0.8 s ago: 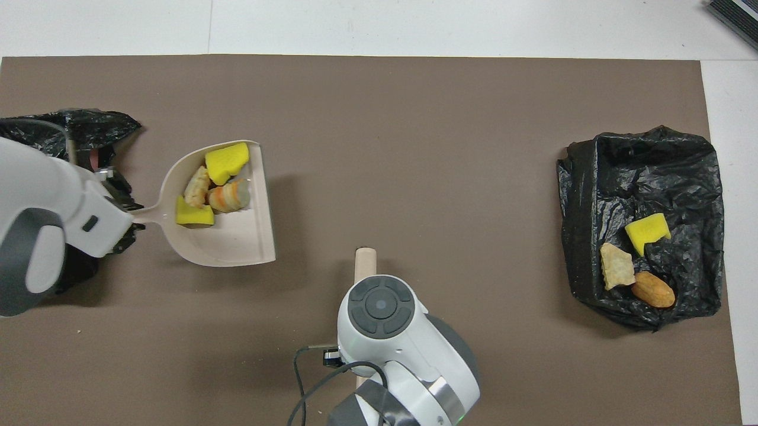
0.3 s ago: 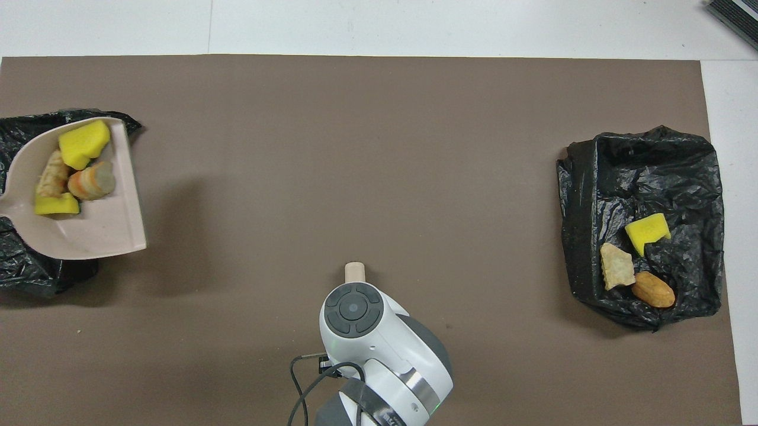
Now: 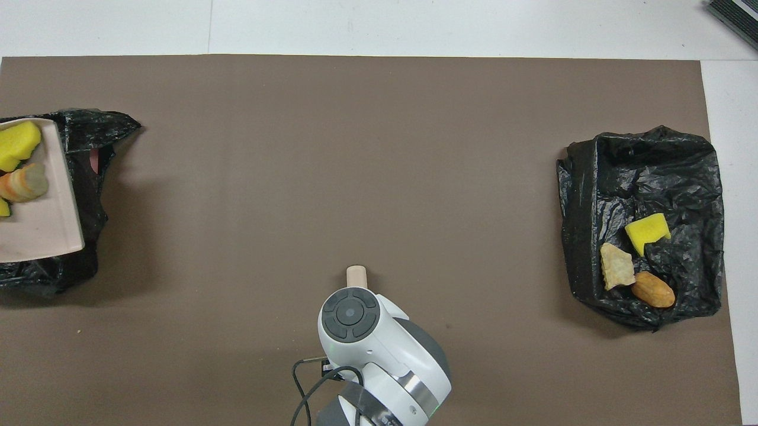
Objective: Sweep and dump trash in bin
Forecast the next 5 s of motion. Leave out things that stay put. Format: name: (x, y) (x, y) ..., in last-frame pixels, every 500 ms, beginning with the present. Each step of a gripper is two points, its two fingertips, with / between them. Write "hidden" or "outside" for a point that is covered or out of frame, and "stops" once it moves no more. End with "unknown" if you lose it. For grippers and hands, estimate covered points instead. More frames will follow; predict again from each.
beige dustpan: (4, 193) hidden hidden hidden (2, 199) (94, 176) (228, 153) (303, 150) (349, 152) (367, 172) (366, 173)
large yellow sponge piece: (15, 144) (5, 161) (18, 181) (17, 171) hidden hidden hidden (17, 166) stops
small yellow sponge piece: (0, 208) hidden hidden (4, 240) hidden hidden (2, 233) stops
orange-striped bread piece: (23, 182) hidden (4, 215) (12, 198) hidden hidden hidden (17, 189) stops
robot's left gripper: outside outside outside outside outside (19, 210)/(9, 194) (197, 202)/(182, 195) (301, 193)/(285, 192) (355, 196)/(340, 196) (370, 210)/(355, 210) (366, 200)/(326, 198)
robot's right gripper: (371, 372)/(358, 373) (374, 371)/(361, 372) (409, 313)/(365, 314) (512, 208)/(465, 206) (623, 191)/(569, 189) outside/(691, 217) (756, 221)/(688, 225) stops

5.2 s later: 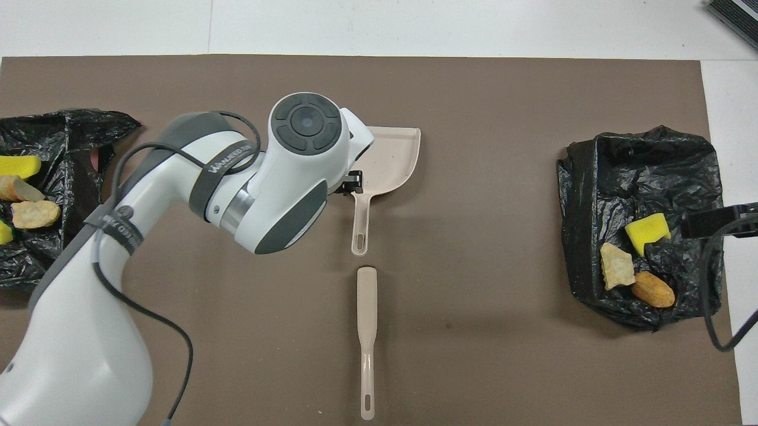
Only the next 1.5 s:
robot's left gripper: (342, 187)/(294, 186) (234, 203)/(177, 197) (79, 226)/(6, 210) (32, 216)/outside

